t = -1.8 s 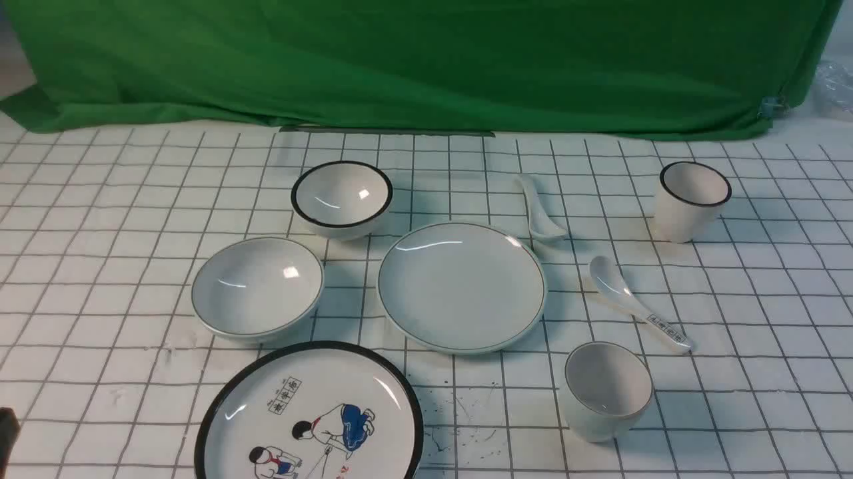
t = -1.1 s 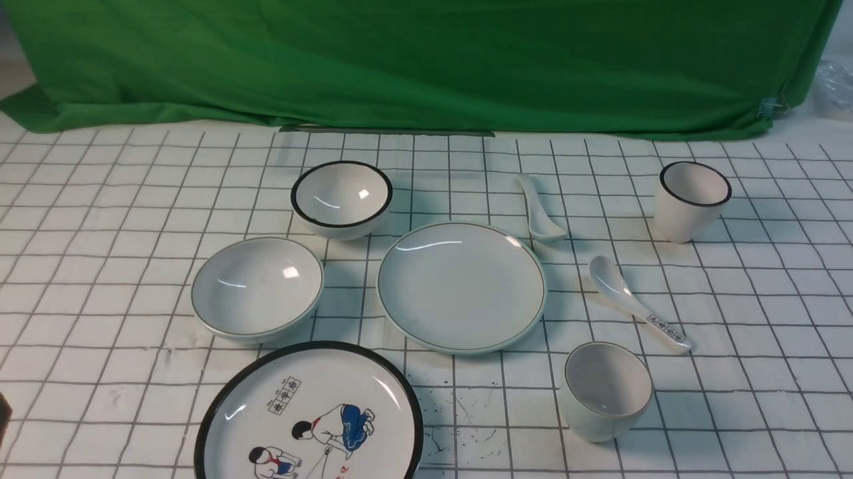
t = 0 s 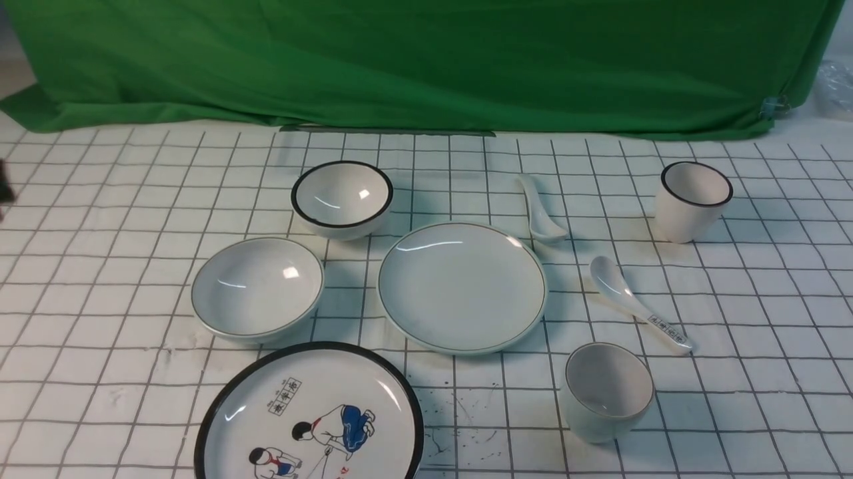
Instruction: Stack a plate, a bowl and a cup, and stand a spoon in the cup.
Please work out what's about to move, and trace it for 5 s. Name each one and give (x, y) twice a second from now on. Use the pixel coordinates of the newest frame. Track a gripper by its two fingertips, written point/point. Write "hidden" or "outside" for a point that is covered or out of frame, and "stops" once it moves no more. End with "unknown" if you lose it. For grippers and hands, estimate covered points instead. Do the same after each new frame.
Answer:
pale white bowl with thin rim: (257, 289) (257, 289) (257, 289) (267, 285) (360, 190) (443, 248) (472, 274) stops
pale white cup with thin rim: (606, 391) (606, 391) (606, 391) (606, 391) (606, 391) (606, 391) (606, 391) (606, 391) (561, 236) (521, 224) (487, 257)
robot's left gripper: outside (157, 249)/(159, 249) (186, 288)/(234, 280) (221, 289)/(228, 287) (315, 200)/(319, 197) (447, 267)/(452, 265) (421, 280)/(447, 274) (368, 227)/(385, 227) (300, 266)/(301, 266) (264, 303)/(264, 303) (263, 292)/(263, 292)
robot's right gripper: outside (780, 281)/(783, 280) (739, 280)/(743, 279) (738, 278)/(743, 277) (738, 277)/(744, 276) (738, 277)/(745, 275) (661, 317)/(708, 303) (584, 333)/(625, 323) (562, 185)/(571, 183) (488, 209)/(496, 207) (455, 215)/(495, 203)

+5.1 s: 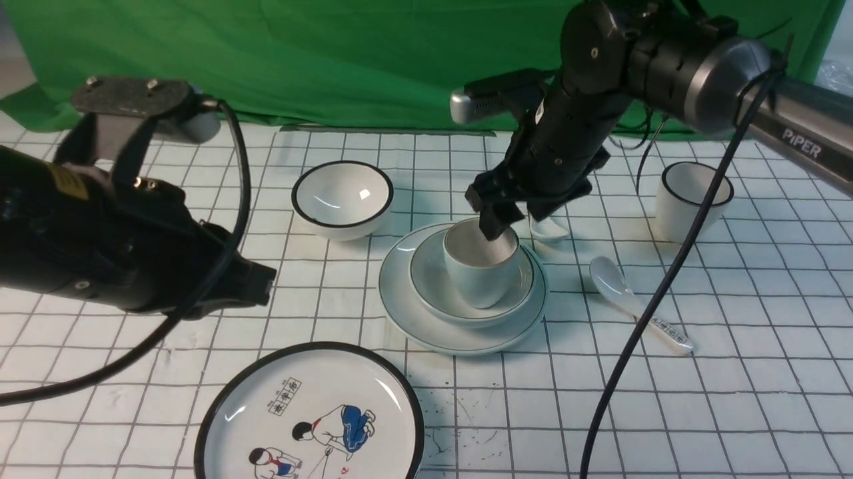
plain white ceramic spoon: (540, 212) (540, 212) (523, 201) (496, 183) (468, 166) (456, 194) (459, 221) (462, 228) stops
robot's left gripper: (262, 291)/(262, 291) (268, 289)/(268, 289) (265, 268)/(265, 268) (255, 266)/(255, 266) (254, 242)/(254, 242) (250, 240)/(250, 240) (248, 240)/(249, 240) (232, 245)/(232, 245) (184, 313)/(184, 313) (83, 315)/(83, 315) (64, 306)/(64, 306)
robot's right gripper: (459, 198)/(503, 184) (513, 103)/(556, 100) (503, 174)/(524, 171) (532, 23)/(548, 20) (433, 79)/(452, 74) (419, 145)/(436, 139) (410, 161)/(444, 149) (613, 59)/(616, 58) outside outside outside

